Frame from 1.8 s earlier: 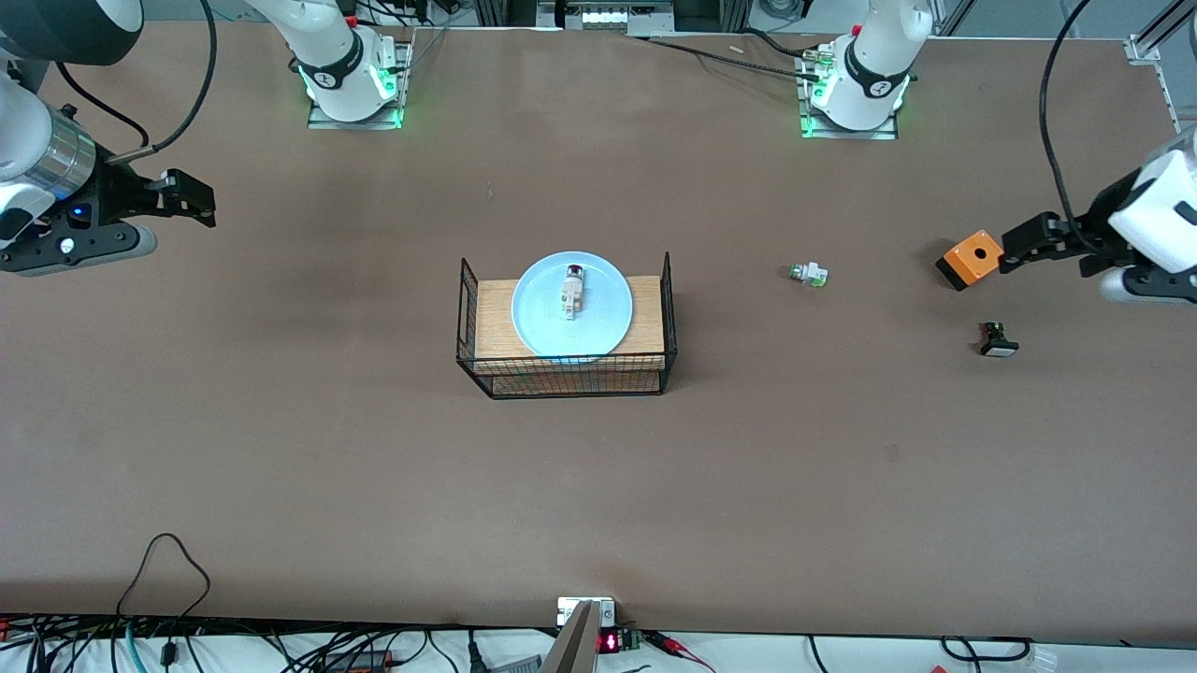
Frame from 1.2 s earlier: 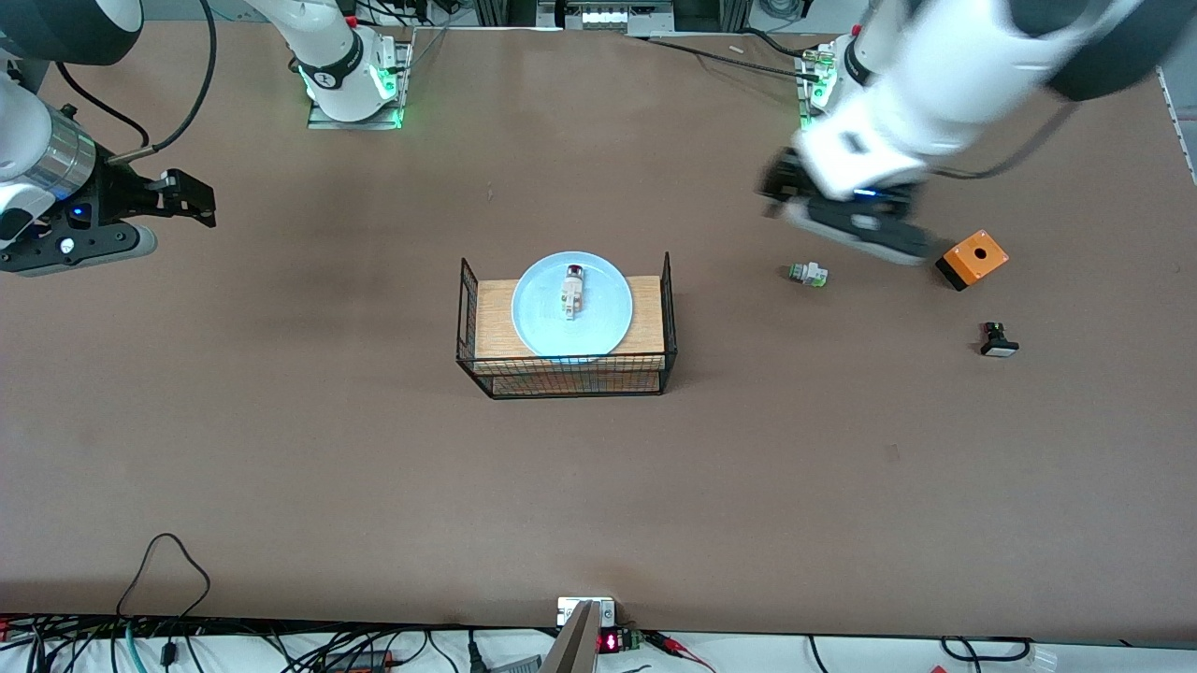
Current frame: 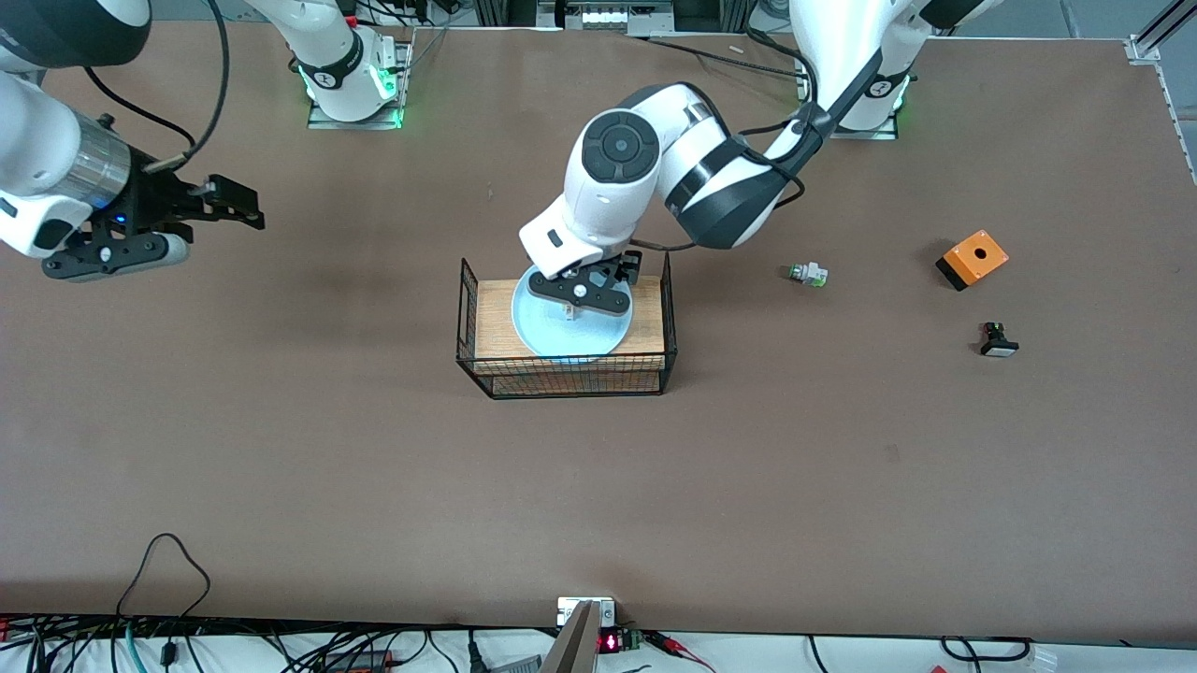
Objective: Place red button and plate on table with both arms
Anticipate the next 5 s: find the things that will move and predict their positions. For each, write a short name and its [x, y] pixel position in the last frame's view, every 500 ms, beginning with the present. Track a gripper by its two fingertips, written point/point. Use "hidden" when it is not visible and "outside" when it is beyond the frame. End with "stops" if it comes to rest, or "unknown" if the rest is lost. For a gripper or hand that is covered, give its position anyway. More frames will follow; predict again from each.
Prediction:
red push button: [572, 290] hidden hidden hidden hidden hidden [574, 280] hidden hidden [974, 346] [989, 337]
robot's left gripper: [550, 266]/[607, 281] [551, 275]/[606, 285] [545, 275]/[600, 286] [545, 278]/[597, 288] [560, 284]/[583, 289] [557, 286]/[577, 290] [579, 262]/[602, 264] [698, 280]/[723, 279] [845, 330]/[870, 329] [958, 329]/[984, 330] [979, 323]/[1004, 325]
robot's right gripper: [192, 236]/[258, 223] [258, 244]/[320, 242] [279, 241]/[340, 243] [277, 241]/[339, 244] [277, 242]/[339, 245] [286, 241]/[347, 244] [327, 234]/[386, 245] [386, 231]/[445, 244] [453, 241]/[507, 261] [479, 256]/[531, 277] [491, 269]/[541, 290]

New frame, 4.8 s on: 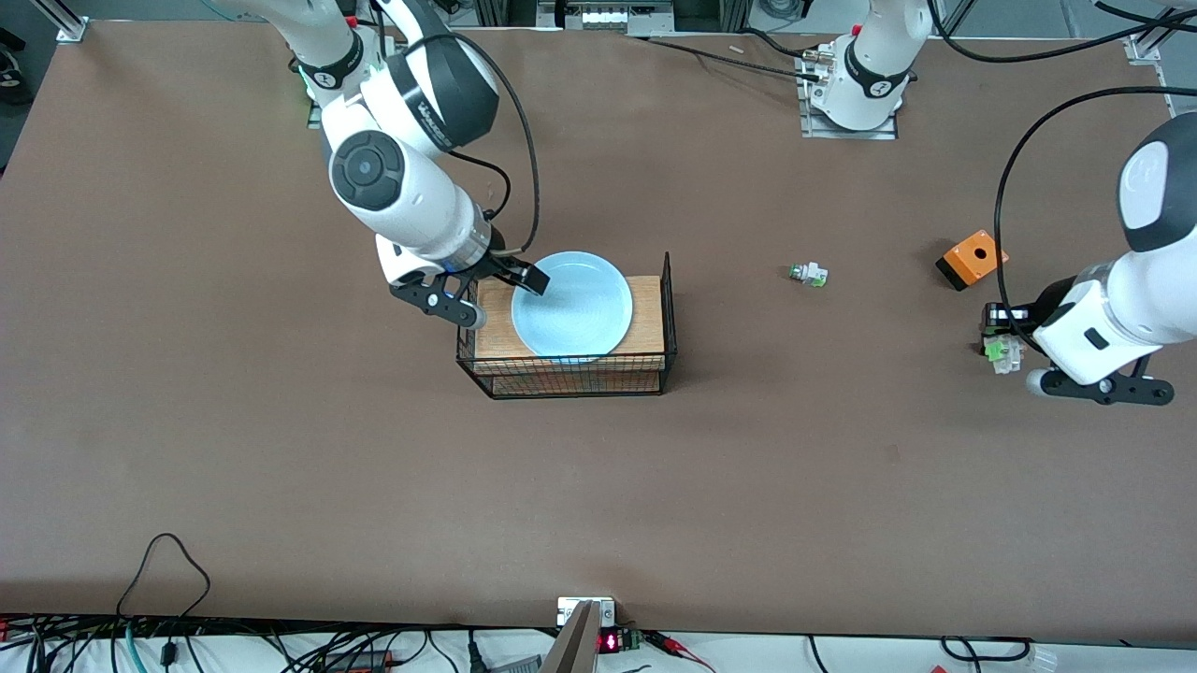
red push button: [1002, 342] [965, 328] [943, 330] [922, 333] [910, 329] [898, 326] stops
light blue plate: [572, 307] [572, 307] [572, 307] [572, 306] [571, 300] [571, 293] [574, 286] [572, 286] [565, 279] [558, 255] [550, 229]
robot's left gripper: [985, 330]/[1010, 333] [955, 317]/[977, 318] [933, 322]/[953, 323] [910, 325]/[928, 326] [893, 318]/[910, 319] [884, 318]/[914, 320] [911, 315]/[966, 319] [964, 323]/[1030, 327] [986, 319]/[1058, 318] [1027, 300]/[1105, 298] [1017, 299]/[1094, 298]
robot's right gripper: [485, 268]/[535, 289] [494, 284]/[546, 302] [499, 288]/[551, 304] [500, 292]/[549, 306] [508, 293]/[549, 303] [509, 281]/[528, 286] [521, 268]/[524, 269] [519, 266]/[522, 267] [512, 255]/[514, 256] [504, 239]/[506, 240] [497, 201]/[499, 202]

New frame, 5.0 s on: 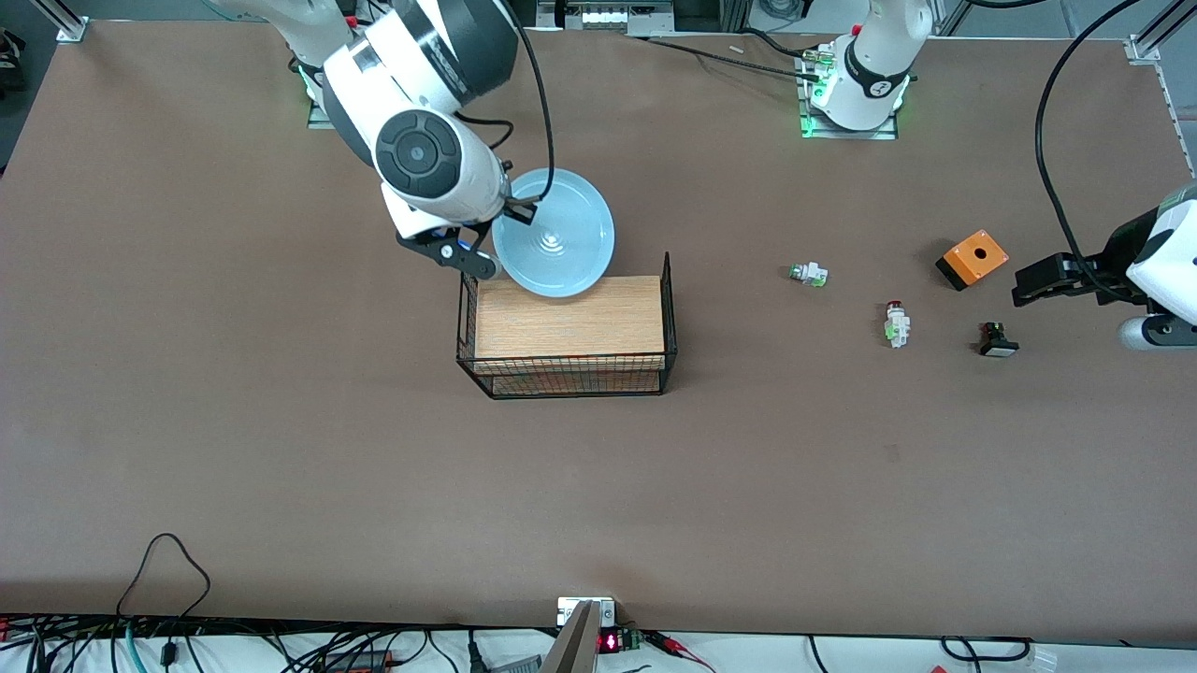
light blue plate: [552, 232] [497, 192] [391, 189] [347, 247] [309, 295] [283, 331] [277, 350] [281, 359] [291, 360] stops
robot's left gripper: [1017, 299]/[1095, 298] [1008, 297]/[1085, 297] [1016, 297]/[1096, 298] [1023, 295]/[1104, 295] [1022, 290]/[1102, 289] [1016, 277]/[1094, 276] stops
robot's right gripper: [498, 203]/[500, 204] [443, 156]/[445, 157] [316, 173]/[318, 173] [270, 236]/[273, 236] [238, 297]/[239, 297] [227, 337]/[229, 337] [221, 359]/[222, 358] [232, 367]/[233, 367] [234, 375]/[249, 370] [241, 391]/[268, 383] [199, 402]/[239, 384]

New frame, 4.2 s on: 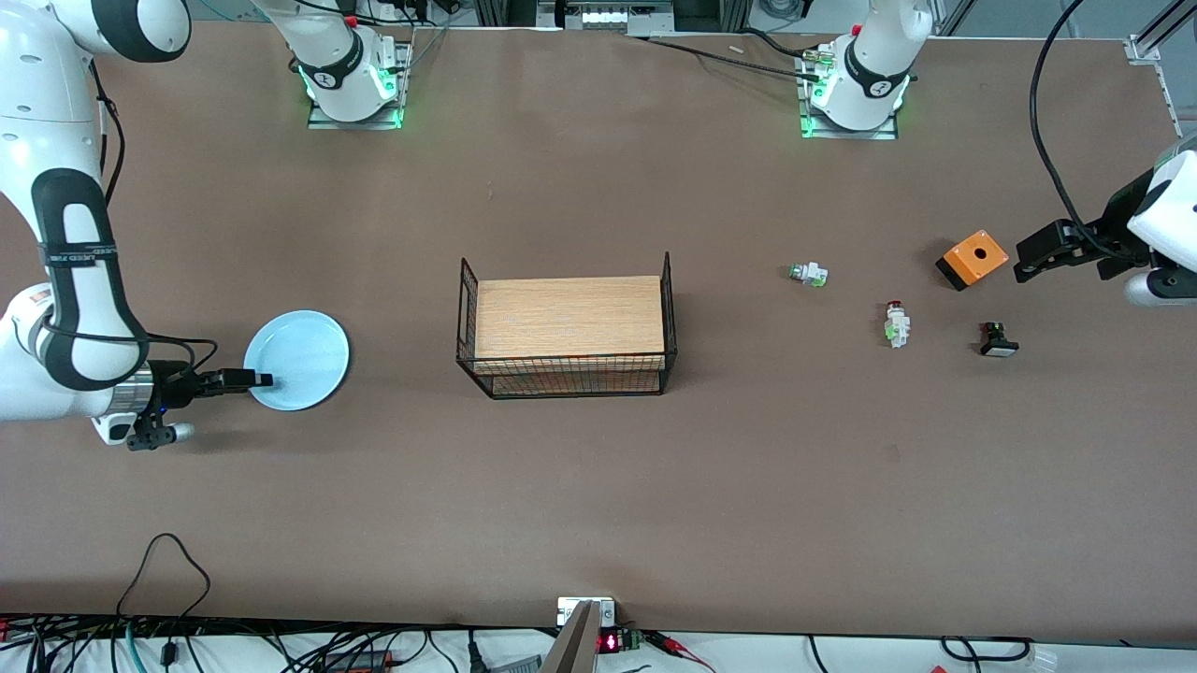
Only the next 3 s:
robot's right gripper: [244, 385]/[268, 380] [227, 396]/[259, 384] [182, 396]/[225, 376] [165, 363]/[215, 354] [121, 317]/[193, 304] [129, 259]/[201, 247] [123, 227]/[197, 215]

